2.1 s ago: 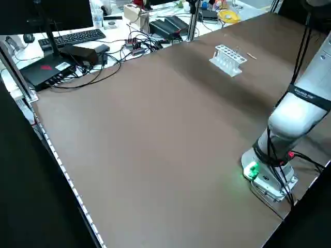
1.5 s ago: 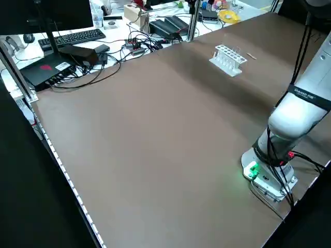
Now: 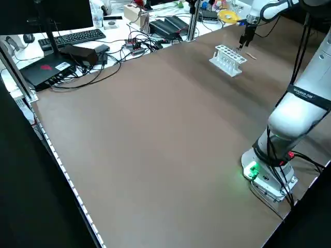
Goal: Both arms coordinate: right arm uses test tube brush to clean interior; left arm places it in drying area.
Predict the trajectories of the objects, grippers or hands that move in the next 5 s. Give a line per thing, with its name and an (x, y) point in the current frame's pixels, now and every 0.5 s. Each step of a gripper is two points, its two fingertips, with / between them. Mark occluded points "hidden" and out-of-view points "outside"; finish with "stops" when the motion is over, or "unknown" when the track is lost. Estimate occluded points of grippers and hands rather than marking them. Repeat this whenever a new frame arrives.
test tube brush: (248, 53) (248, 53) (248, 53) (250, 52) (252, 48) (253, 44) (247, 38) (245, 35) (243, 32) (245, 28) (247, 24)
right gripper: (240, 48)/(247, 46) (239, 50)/(245, 49) (240, 51)/(244, 50) (243, 50)/(244, 49) (245, 46)/(246, 46) (245, 43)/(247, 43) (241, 37)/(243, 37) (241, 34)/(242, 34) (241, 30)/(242, 30) (244, 24)/(245, 24) (247, 19)/(248, 18)

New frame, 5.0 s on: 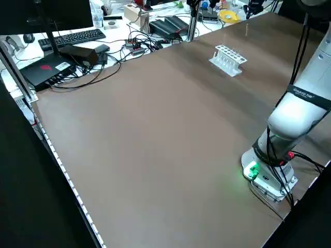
test tube brush: (247, 24) (241, 23) (236, 22) (232, 22) (231, 23) (231, 24) (230, 25) (230, 27) (229, 29) (228, 32) (228, 32)
left gripper: (193, 17)/(212, 8) (193, 17)/(212, 8) (193, 17)/(212, 8) (193, 17)/(211, 8) (192, 18)/(211, 9) (192, 18)/(210, 10) (191, 19)/(209, 10) (191, 20)/(210, 11) (190, 21)/(208, 12) (185, 22)/(204, 13) (183, 23)/(202, 18)
right gripper: (247, 19)/(248, 18) (242, 16)/(244, 16) (237, 13)/(239, 13) (234, 12)/(236, 12) (233, 14)/(235, 14) (233, 15)/(234, 15) (232, 16)/(234, 16) (232, 19)/(233, 19) (231, 23)/(232, 23) (230, 26)/(231, 26) (229, 27)/(231, 27)

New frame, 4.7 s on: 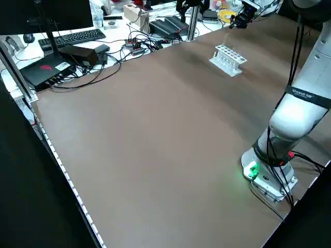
left gripper: (183, 22)/(202, 13) (182, 23)/(203, 22) (189, 25)/(209, 24) (197, 27)/(215, 25) (205, 30)/(222, 27) (210, 35)/(227, 30) (213, 38)/(230, 33) (215, 39)/(231, 34) (217, 41)/(232, 35) stops
right gripper: (229, 28)/(231, 28) (229, 26)/(231, 26) (229, 24)/(231, 24) (229, 23)/(231, 23) (230, 23)/(232, 23) (231, 23)/(232, 23) (233, 22)/(234, 22) (235, 22)/(237, 22) (240, 22)/(241, 22) (247, 23)/(249, 23) (253, 26)/(255, 26)

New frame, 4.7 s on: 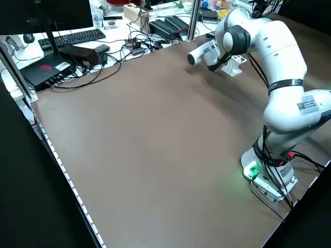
left gripper: (218, 42)/(233, 36) (220, 42)/(230, 37) (221, 41)/(228, 38) (223, 40)/(226, 39) (223, 40)/(226, 39) (223, 40)/(226, 39) (223, 40)/(226, 39) (223, 40)/(227, 38) (224, 36)/(227, 35) (225, 33)/(228, 31) (230, 23)/(233, 21)
right gripper: (250, 24)/(252, 24) (256, 29)/(257, 29) (262, 34)/(263, 34) (267, 38)/(269, 38) (269, 41)/(271, 41) (272, 44)/(273, 44) (271, 44)/(275, 44) (269, 44)/(276, 43) (270, 40)/(277, 39) (270, 35)/(277, 35) outside

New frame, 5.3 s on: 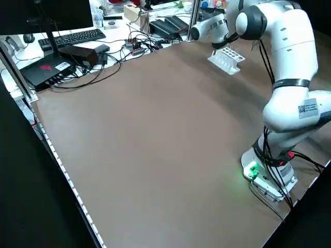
left gripper: (234, 16)/(237, 14) outside outside outside outside (222, 20)/(225, 18) (220, 26)/(223, 24) (219, 32)/(222, 30) (218, 34)/(221, 33) (217, 37)/(220, 35) (216, 39)/(219, 37)

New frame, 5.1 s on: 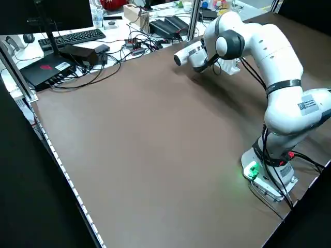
left gripper: (216, 39)/(219, 38) (216, 40)/(219, 38) (216, 40)/(219, 39) (216, 41)/(219, 39) (216, 41)/(219, 39) (216, 41)/(219, 40) (213, 43)/(222, 39) (209, 42)/(224, 35) (206, 37)/(223, 31) (201, 32)/(218, 26) (192, 27)/(209, 20)

